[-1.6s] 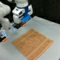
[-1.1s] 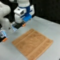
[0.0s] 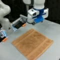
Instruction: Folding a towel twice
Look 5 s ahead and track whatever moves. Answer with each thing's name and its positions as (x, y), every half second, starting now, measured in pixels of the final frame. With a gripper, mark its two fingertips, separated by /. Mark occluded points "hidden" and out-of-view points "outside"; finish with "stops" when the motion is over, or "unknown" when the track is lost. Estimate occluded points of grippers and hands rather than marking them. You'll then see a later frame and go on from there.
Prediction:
gripper: (34, 25)/(41, 22) (38, 27)/(46, 25) (41, 29)/(49, 27) (44, 31)/(52, 30) (47, 34)/(55, 33) (49, 37)/(57, 36) (49, 39)/(57, 39) (48, 41)/(55, 41) (48, 41)/(55, 41) (49, 41)/(54, 41) (50, 43)/(50, 43)

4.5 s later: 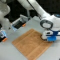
brown towel: (32, 44) (32, 44) (31, 44) (30, 43) (29, 43) (28, 42) (27, 41) (26, 41) (26, 40) stops
gripper: (49, 41)/(54, 41) (50, 43)/(50, 43) (47, 38)/(47, 38) (44, 35)/(44, 35) (41, 33)/(42, 33) (37, 30)/(37, 30) (33, 29)/(33, 29) (32, 29)/(32, 29) (32, 28)/(32, 28) (32, 28)/(32, 28) (31, 29)/(32, 28)

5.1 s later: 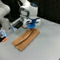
gripper: (31, 28)/(32, 28) (29, 28)/(31, 27) (27, 26)/(33, 25) (27, 25)/(34, 24) (30, 25)/(36, 24) (33, 27)/(39, 25) (36, 29)/(42, 27) (36, 31)/(42, 30) (35, 32)/(41, 32) (35, 33)/(41, 32) (36, 33)/(41, 32)

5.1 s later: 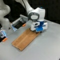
brown towel: (26, 39) (26, 39) (26, 39) (25, 39) (24, 40) (23, 41) (23, 42) (22, 43) (22, 43) (21, 43) (21, 44)
gripper: (36, 33)/(41, 32) (38, 33)/(39, 33) (38, 32)/(38, 32) (36, 30)/(36, 30) (33, 30)/(33, 29) (31, 30)/(31, 30) (27, 34)/(28, 34) (25, 37)/(25, 37) (23, 40)/(23, 40) (21, 43)/(21, 43) (21, 45)/(22, 44)

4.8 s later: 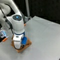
gripper: (21, 44)/(22, 44) (21, 46)/(21, 46) (20, 47)/(20, 47) (19, 48)/(19, 48) (19, 49)/(19, 48) (18, 52)/(19, 47) (17, 53)/(19, 46) (15, 54)/(18, 46) (13, 51)/(16, 44) (13, 44)/(17, 37) (16, 35)/(20, 29)

